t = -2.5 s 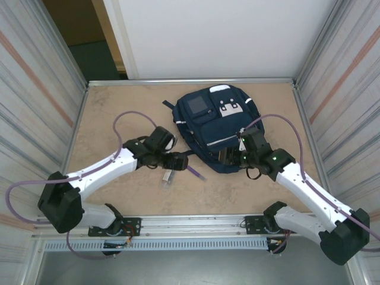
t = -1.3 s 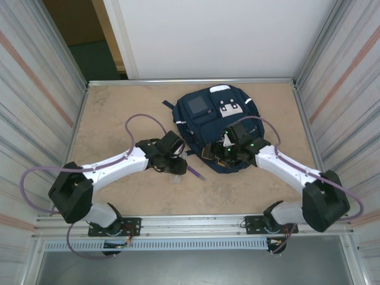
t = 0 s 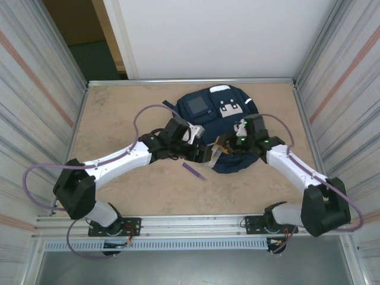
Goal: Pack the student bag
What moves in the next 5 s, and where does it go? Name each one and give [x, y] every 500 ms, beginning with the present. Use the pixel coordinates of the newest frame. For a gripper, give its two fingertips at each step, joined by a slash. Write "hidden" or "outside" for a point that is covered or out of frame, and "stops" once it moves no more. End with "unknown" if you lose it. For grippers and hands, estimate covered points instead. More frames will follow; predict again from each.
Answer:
clear plastic stationery case: [214, 156] [241, 155] [260, 155] [248, 156] [236, 156] [252, 140] [262, 143] [262, 150] [245, 154] hidden hidden
left gripper: [208, 162]/[211, 153] [217, 158]/[220, 151] [225, 151]/[228, 147] [226, 134]/[229, 130] [227, 118]/[230, 113] [224, 141]/[228, 136] [224, 153]/[227, 149] [224, 151]/[228, 147] [225, 125]/[229, 121] [224, 127]/[227, 123] [220, 127]/[224, 123]
right gripper: [221, 150]/[217, 142] [250, 152]/[247, 146] [271, 154]/[268, 148] [258, 153]/[255, 148] [245, 153]/[241, 147] [262, 139]/[259, 133] [273, 142]/[270, 136] [272, 149]/[269, 143] [250, 148]/[247, 142] [232, 130]/[231, 125] [231, 135]/[229, 128]

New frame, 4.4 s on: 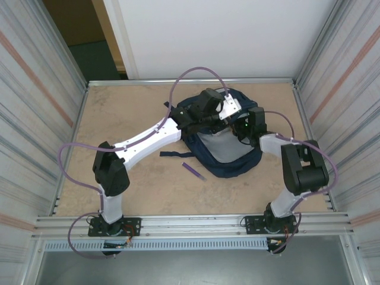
navy blue backpack: [220, 130] [212, 127] [212, 126] [212, 126] [211, 124] [209, 123] [207, 122] [208, 124] [208, 126] stops
purple pen: [194, 171] [194, 171] [194, 171] [194, 171] [197, 170] [203, 168] [221, 160] [243, 150] hidden hidden hidden
left gripper: [224, 127]/[228, 123] [220, 127]/[224, 123] [220, 127]/[224, 123] [220, 127]/[223, 122] [219, 128]/[222, 123] [217, 129]/[220, 125] [214, 127]/[218, 123] [214, 122]/[217, 118] [215, 124]/[218, 119] [214, 125]/[217, 121] [217, 140]/[221, 133]
right gripper: [232, 131]/[230, 125] [233, 130]/[232, 124] [219, 153]/[219, 145] [205, 176]/[206, 166] [202, 182]/[204, 173] [206, 178]/[208, 172] [221, 169]/[223, 164] [234, 150]/[235, 145] [226, 140]/[224, 133] [229, 144]/[226, 132] [239, 146]/[243, 136]

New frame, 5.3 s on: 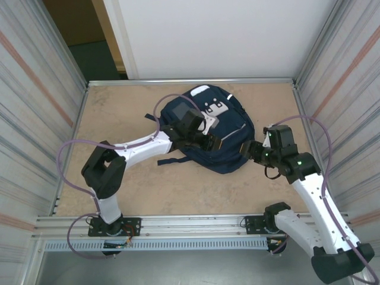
navy blue backpack: [210, 128] [210, 128] [210, 128] [213, 130] [215, 133] [215, 134] stops
left gripper: [218, 150]/[221, 140] [187, 141]/[189, 130] [182, 138]/[185, 131] [185, 138]/[188, 132] [185, 144]/[188, 140] [180, 148]/[185, 141] [177, 145]/[183, 137] [176, 144]/[182, 135] [174, 144]/[179, 133] [172, 144]/[178, 131] [176, 141]/[180, 134]
right gripper: [240, 154]/[244, 142] [221, 163]/[222, 150] [205, 148]/[206, 136] [192, 153]/[190, 144] [194, 167]/[191, 160] [196, 174]/[195, 169] [193, 168]/[189, 161] [187, 158]/[185, 150] [180, 147]/[181, 139] [174, 139]/[178, 130] [179, 141]/[182, 133]

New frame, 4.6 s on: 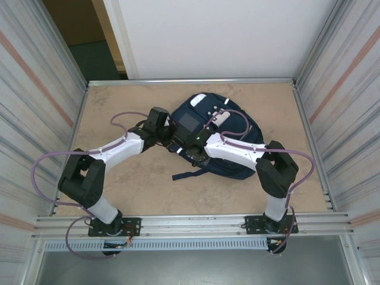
navy blue backpack: [216, 135] [215, 136] [215, 136] [215, 137] [213, 137] [210, 138] [207, 138] [206, 139] [206, 139] [205, 139] [202, 138]
left gripper: [172, 144]/[178, 131] [177, 140]/[180, 134] [176, 141]/[179, 135] [176, 141]/[180, 136] [175, 142]/[179, 136] [172, 141]/[175, 136] [169, 140]/[172, 135] [168, 142]/[171, 137] stops
right gripper: [174, 140]/[178, 131] [180, 141]/[183, 134] [180, 138]/[183, 131] [178, 143]/[182, 136] [180, 150]/[183, 143] [186, 161]/[187, 155] [192, 172]/[191, 166] [182, 160]/[184, 154] [179, 156]/[182, 150] [185, 163]/[188, 156] [189, 169]/[190, 163]

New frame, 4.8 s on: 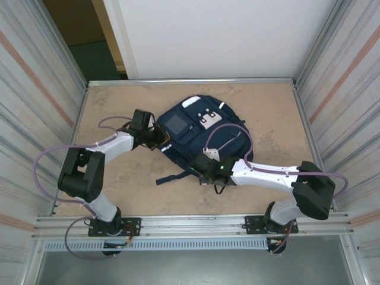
navy blue backpack: [205, 139] [197, 137] [190, 136] [189, 137] [186, 136] [179, 140] [178, 140] [179, 140] [180, 140] [178, 139] [176, 137]
left gripper: [165, 142]/[169, 137] [165, 149]/[170, 141] [165, 155]/[170, 145] [160, 152]/[164, 144] [150, 147]/[155, 141] [139, 158]/[150, 144] [146, 166]/[155, 154] [147, 163]/[156, 151] [147, 160]/[156, 149] [142, 157]/[150, 146] [136, 154]/[145, 144]
right gripper: [190, 167]/[192, 162] [187, 171]/[186, 164] [182, 174]/[179, 166] [187, 175]/[184, 166] [192, 176]/[188, 167] [166, 175]/[162, 168] [164, 180]/[160, 172] [168, 178]/[163, 170] [171, 176]/[167, 169] [175, 176]/[171, 168] [179, 175]/[175, 168]

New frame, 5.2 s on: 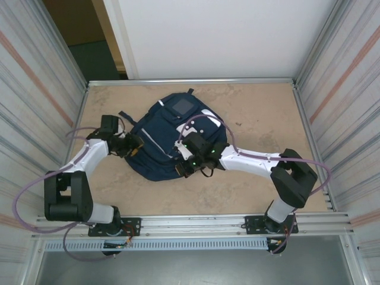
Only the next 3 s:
left gripper: [134, 153]/[142, 143] [136, 163]/[146, 151] [135, 165]/[144, 154] [133, 163]/[139, 151] [131, 161]/[134, 148] [131, 157]/[132, 144] [134, 150]/[134, 138]
right gripper: [180, 175]/[176, 167] [163, 175]/[159, 167] [174, 175]/[170, 167] [205, 168]/[203, 158] [238, 158]/[239, 147] [256, 149]/[259, 137] [253, 141]/[255, 130]

